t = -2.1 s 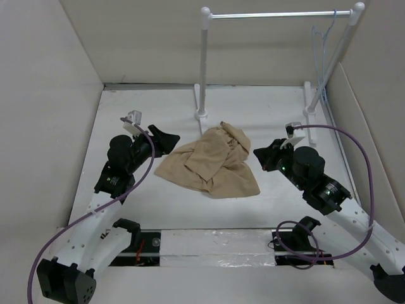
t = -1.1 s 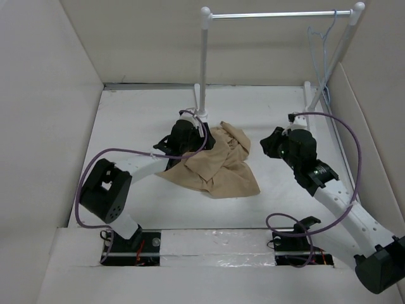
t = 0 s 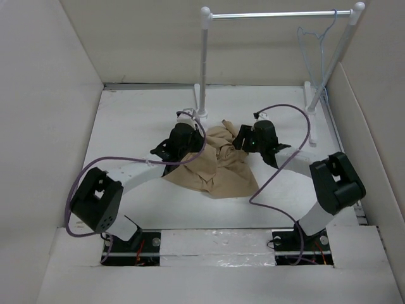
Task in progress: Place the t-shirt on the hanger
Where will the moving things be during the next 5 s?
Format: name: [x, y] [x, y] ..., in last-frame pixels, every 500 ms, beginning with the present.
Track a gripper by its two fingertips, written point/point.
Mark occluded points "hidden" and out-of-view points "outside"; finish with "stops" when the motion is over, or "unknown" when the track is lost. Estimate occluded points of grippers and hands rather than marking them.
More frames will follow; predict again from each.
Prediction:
tan t-shirt: [212, 165] [211, 165] [209, 166] [207, 166] [204, 168] [199, 174] [195, 181] [202, 183] [202, 183] [202, 182] [202, 179]
robot's left gripper: [202, 140]/[204, 140] [193, 140]/[196, 140] [191, 140]/[193, 140] [189, 138]/[192, 138] [178, 128]/[180, 128] [157, 117]/[160, 118] [231, 174]/[237, 177] [228, 148]/[238, 150] [217, 147]/[233, 149] [216, 142]/[230, 144] [222, 147]/[224, 147]
robot's right gripper: [234, 142]/[245, 143] [229, 133]/[237, 134] [223, 158]/[234, 157] [211, 153]/[220, 151] [193, 119]/[193, 119] [152, 59]/[152, 59] [220, 133]/[227, 131] [251, 137]/[251, 137] [249, 168]/[258, 169] [243, 171]/[248, 171] [249, 160]/[249, 160]

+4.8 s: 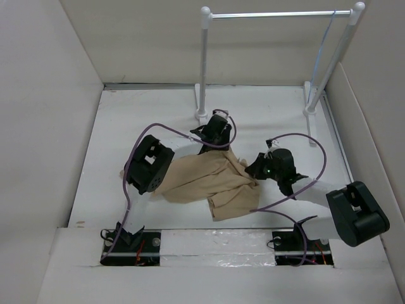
tan t-shirt: [202, 182] [202, 175] [194, 169] [195, 178] [199, 183] stops
blue wire hanger: [318, 56] [314, 55] [312, 55] [315, 55] [312, 55] [317, 56] [315, 55] [316, 57] [316, 56] [317, 52] [316, 66]
robot's left gripper: [219, 145]/[228, 146] [221, 143]/[223, 143] [180, 102]/[183, 102] [200, 141]/[203, 141] [220, 148]/[223, 148] [226, 150]/[228, 150] [227, 153]/[229, 153] stops
robot's right gripper: [245, 169]/[245, 169] [252, 157]/[252, 157] [225, 144]/[225, 144] [230, 175]/[230, 175] [242, 168]/[256, 169] [273, 115]/[273, 115] [318, 56]/[330, 61] [313, 50]/[324, 53] [311, 54]/[317, 56] [317, 49]/[317, 49] [320, 59]/[320, 59]

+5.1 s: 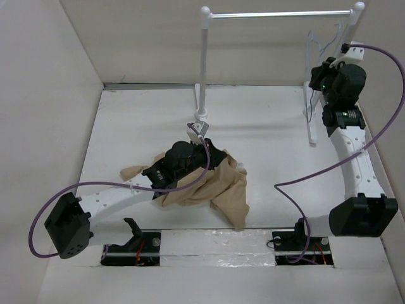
tan t-shirt: [199, 184] [198, 180] [194, 176] [193, 175] [193, 175] [193, 173] [188, 166] [184, 159] stops
blue wire hanger: [316, 70] [273, 108] [264, 153] [259, 161] [256, 163] [246, 164] [221, 147] [199, 140] stops
robot's left gripper: [225, 153]/[227, 153] [215, 140]/[218, 140] [201, 128]/[204, 128] [200, 127]/[203, 127] [197, 127]/[199, 127] [207, 126]/[210, 126] [209, 122]/[211, 123] [212, 126]/[214, 127] [200, 126]/[207, 128] [192, 124]/[209, 128] [197, 127]/[212, 129]
robot's right gripper: [314, 68]/[314, 68] [276, 107]/[276, 107] [272, 160]/[272, 160] [264, 170]/[264, 170] [265, 168]/[265, 168] [253, 173]/[253, 173] [231, 151]/[231, 151] [205, 140]/[205, 140] [205, 142]/[205, 142] [204, 139]/[204, 139] [199, 142]/[199, 142]

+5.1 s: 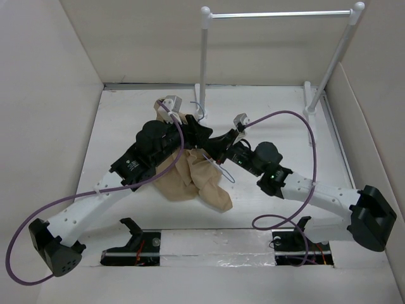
tan t-shirt: [186, 161] [185, 154] [184, 151] [184, 150] [183, 149] [180, 146] [176, 142] [176, 139] [178, 137] [181, 139] [183, 142]
blue wire hanger: [196, 139] [193, 134] [191, 131] [190, 130] [189, 130] [186, 125] [183, 121] [183, 116] [184, 112] [184, 114] [186, 118]
robot's left gripper: [198, 128]/[212, 130] [201, 126]/[205, 127] [202, 125]/[206, 126] [201, 125]/[205, 125] [200, 125]/[204, 125] [193, 117]/[197, 117] [192, 112]/[196, 112] [194, 106]/[198, 106] [190, 100]/[194, 100] [189, 103]/[193, 103] [195, 113]/[198, 112]
robot's right gripper: [198, 142]/[198, 142] [193, 140]/[193, 140] [204, 155]/[212, 145] [224, 159]/[226, 158] [210, 160]/[215, 156] [210, 173]/[210, 173] [223, 179]/[223, 179] [221, 182]/[221, 182] [219, 182]/[219, 182] [222, 184]/[222, 184] [205, 156]/[205, 156]

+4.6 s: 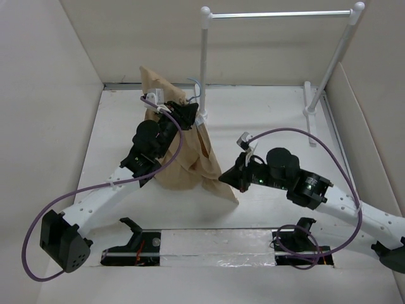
tan t-shirt: [182, 139] [183, 143] [184, 147] [185, 148] [185, 149] [187, 151] [188, 153] [192, 153] [196, 154] [197, 156] [197, 158]
blue wire hanger: [184, 115] [186, 120] [189, 124] [190, 125] [190, 125] [191, 127] [192, 127] [202, 127] [210, 127] [212, 131] [213, 134]
robot's left gripper: [192, 103]/[196, 103] [197, 115]/[199, 115] [201, 122]/[203, 122] [201, 124]/[204, 124] [201, 124]/[204, 124] [201, 125]/[204, 125] [204, 127]/[206, 127] [197, 126]/[209, 126] [174, 111]/[183, 108] [166, 97]/[179, 89] [180, 104]/[187, 100]
robot's right gripper: [218, 178]/[218, 178] [199, 155]/[199, 155] [208, 161]/[217, 153] [206, 161]/[214, 154] [208, 156]/[208, 156] [198, 153]/[201, 149] [199, 150]/[203, 146] [206, 147]/[206, 147] [217, 149]/[217, 149] [222, 155]/[222, 155] [223, 157]/[223, 157]

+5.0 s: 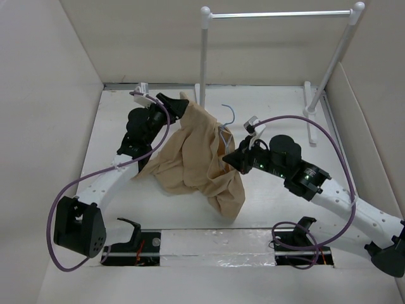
tan t-shirt: [197, 158] [197, 159] [197, 159] [197, 157] [197, 156] [213, 149] [233, 140] [240, 139] [239, 149] [239, 152] [237, 153]
blue wire hanger: [213, 134] [212, 135] [212, 135] [213, 138] [215, 141] [232, 129] [252, 114] [259, 110] [249, 119] [246, 121] [244, 122]
robot's left gripper: [179, 103]/[187, 100] [185, 106]/[192, 104] [186, 105]/[188, 104] [179, 95]/[180, 94] [167, 72]/[169, 71] [164, 96]/[166, 95] [161, 92]/[175, 86] [215, 116]/[225, 119] [248, 115]/[258, 119] [256, 108]/[261, 109] [255, 112]/[258, 112]
robot's right gripper: [223, 157]/[223, 157] [222, 157]/[222, 157] [222, 158]/[222, 158] [225, 161]/[225, 161] [233, 173]/[233, 173] [246, 160]/[246, 160] [266, 137]/[266, 137] [271, 127]/[271, 127] [258, 134]/[258, 134] [254, 135]/[254, 135] [250, 140]/[254, 138]

